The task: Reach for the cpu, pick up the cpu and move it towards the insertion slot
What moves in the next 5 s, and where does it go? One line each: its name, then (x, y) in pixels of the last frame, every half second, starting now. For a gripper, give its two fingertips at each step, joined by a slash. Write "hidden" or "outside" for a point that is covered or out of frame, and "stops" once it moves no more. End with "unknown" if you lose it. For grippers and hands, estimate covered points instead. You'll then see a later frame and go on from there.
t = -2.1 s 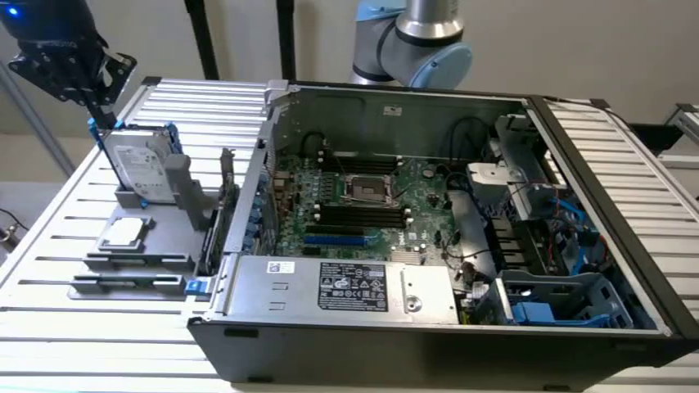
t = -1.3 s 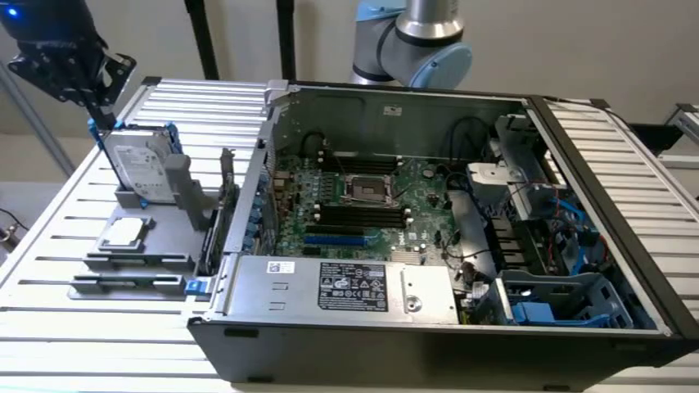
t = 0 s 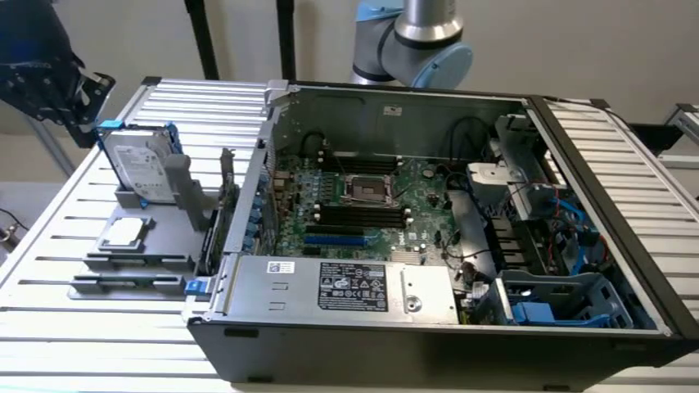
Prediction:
gripper: (90, 143)/(89, 143) (82, 148)/(81, 148) (79, 151)/(79, 151) (79, 152)/(78, 152) (83, 153)/(75, 153) (94, 155)/(65, 154) (104, 159)/(60, 157) (111, 163)/(58, 161) (114, 168)/(62, 166) (116, 174)/(65, 172) (117, 181)/(66, 180)

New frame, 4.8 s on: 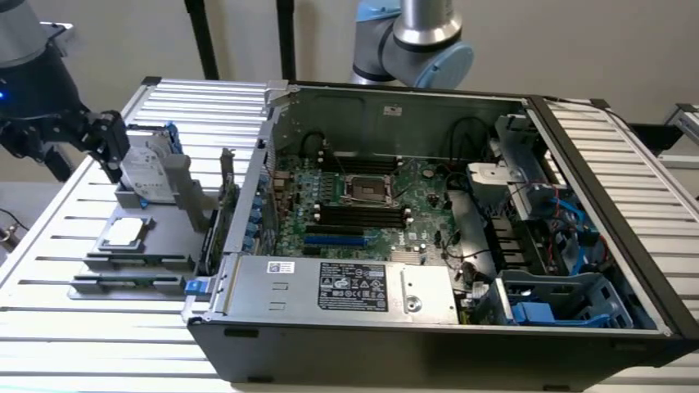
gripper: (117, 179)/(66, 177) (118, 185)/(68, 184) (120, 191)/(71, 190) (124, 195)/(75, 194) (127, 200)/(79, 199) (129, 204)/(82, 203) (131, 208)/(85, 207) (134, 212)/(88, 211) (136, 216)/(91, 215) (138, 220)/(94, 219) (140, 223)/(96, 222)

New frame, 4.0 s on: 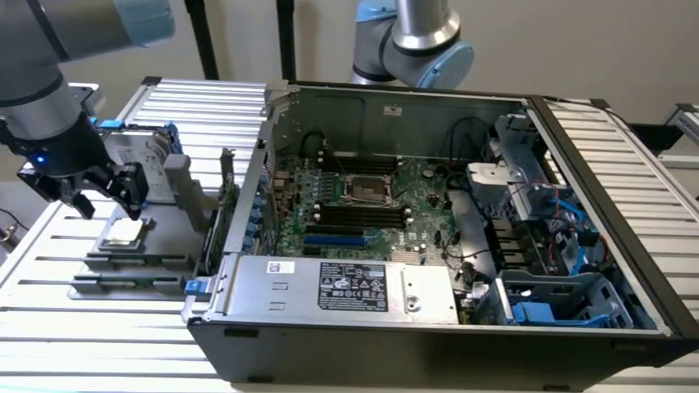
gripper: (136, 216)/(91, 215) (138, 220)/(94, 219) (140, 223)/(96, 222) (141, 225)/(97, 224) (142, 226)/(99, 226) (144, 227)/(100, 227) stops

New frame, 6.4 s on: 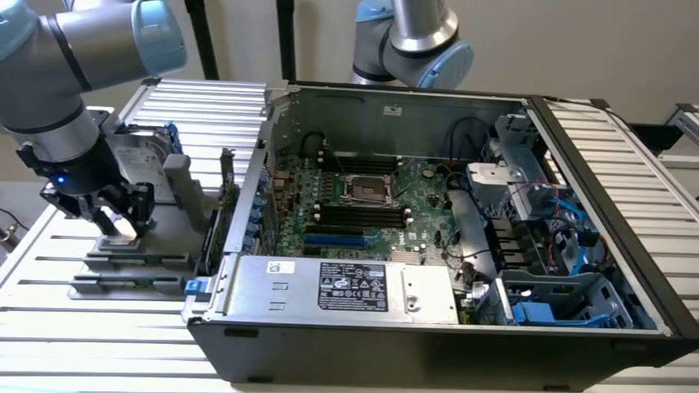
square silver CPU: (124, 230) (124, 230) (124, 230) (122, 227) (120, 223) (115, 215) (111, 204) (106, 194) (104, 182) (108, 169) (118, 157)
gripper: (142, 230)/(109, 230) (141, 230)/(110, 230) (141, 230)/(110, 230) (140, 229)/(109, 229) (137, 224)/(105, 223) (133, 215)/(100, 214) (129, 205)/(95, 204) (126, 195)/(91, 194) (126, 184)/(89, 182) (131, 172)/(93, 171) (144, 160)/(104, 158)

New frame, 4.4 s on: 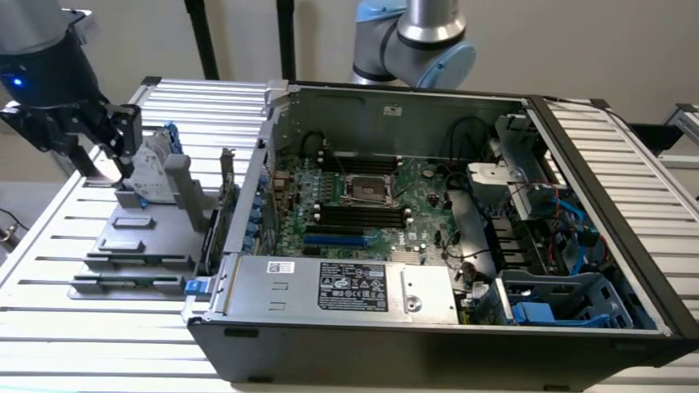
square silver CPU: (106, 172) (116, 159) (127, 147) (141, 138) (159, 130) (176, 124) (195, 121) (215, 120) (236, 118) (257, 118) (278, 118)
gripper: (129, 174)/(91, 173) (141, 162)/(102, 161) (155, 150)/(115, 148) (171, 141)/(131, 139) (189, 134)/(148, 131) (208, 127)/(167, 125) (228, 124)/(187, 121) (248, 122)/(208, 120) (269, 122)/(229, 119) (289, 122)/(249, 120) (309, 123)/(270, 121)

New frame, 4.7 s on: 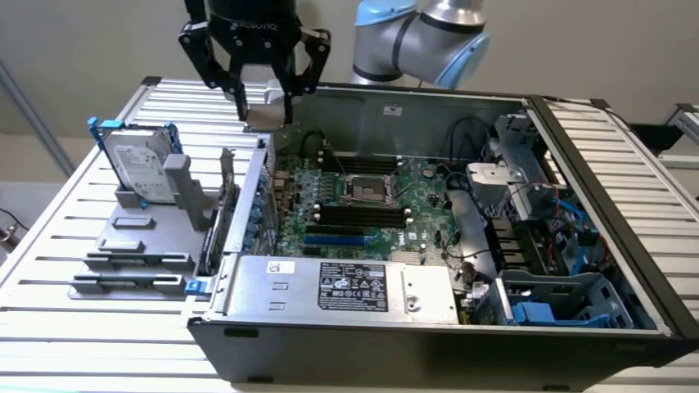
square silver CPU: (265, 118) (286, 118) (305, 117) (321, 113) (336, 110) (348, 105) (357, 100) (365, 100) (371, 99) stops
gripper: (297, 122)/(257, 120) (317, 123)/(278, 121) (336, 123)/(298, 121) (355, 121)/(317, 119) (365, 115)/(328, 113) (373, 108)/(338, 106) (381, 103)/(347, 101) (389, 102)/(356, 100) (395, 103)/(362, 101) stops

